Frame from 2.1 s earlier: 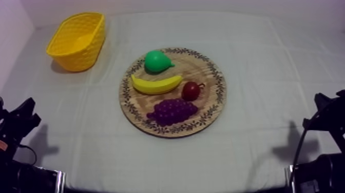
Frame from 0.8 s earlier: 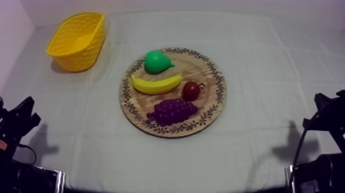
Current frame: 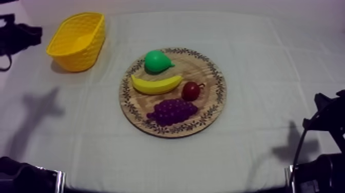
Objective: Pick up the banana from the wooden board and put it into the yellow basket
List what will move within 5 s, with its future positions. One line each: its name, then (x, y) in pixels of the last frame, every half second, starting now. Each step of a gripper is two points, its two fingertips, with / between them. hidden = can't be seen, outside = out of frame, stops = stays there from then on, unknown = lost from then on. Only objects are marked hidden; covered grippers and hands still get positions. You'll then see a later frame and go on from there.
robot's left gripper: (41, 33)/(41, 33) (88, 22)/(88, 22) (117, 37)/(117, 37) (132, 55)/(132, 55) (137, 61)/(137, 61) (137, 62)/(137, 62) (130, 58)/(141, 78) (129, 60)/(142, 84) (137, 70)/(146, 88) (140, 76)/(151, 95) (142, 77)/(154, 95)

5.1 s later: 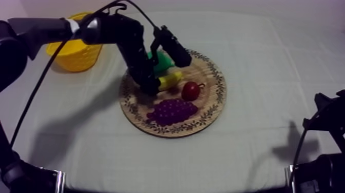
yellow banana: (157, 82) (155, 81) (154, 79) (152, 76) (150, 73) (134, 48) (113, 18) (80, 13) (61, 17) (61, 19) (70, 25)
robot's left gripper: (143, 78)/(155, 96) (148, 79)/(159, 95) (150, 83)/(156, 91) (150, 82)/(156, 91) (150, 79)/(155, 88) (150, 53)/(157, 63) (125, 11)/(134, 20) (82, 4)/(91, 10) (63, 11)/(73, 14) (63, 19)/(72, 21) (73, 26)/(81, 27)

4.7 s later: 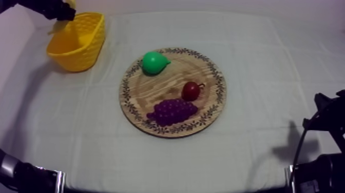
yellow banana: (64, 19) (74, 29) (78, 37) (78, 43) stops
robot's left gripper: (66, 19)/(74, 21) (77, 32)/(85, 34) (81, 42)/(88, 44) (82, 47)/(89, 49) (80, 47)/(93, 53) (76, 35)/(92, 41) (65, 27)/(82, 32) (35, 30)/(52, 32) (23, 68)/(34, 68) (36, 99)/(42, 100) (43, 112)/(45, 112)

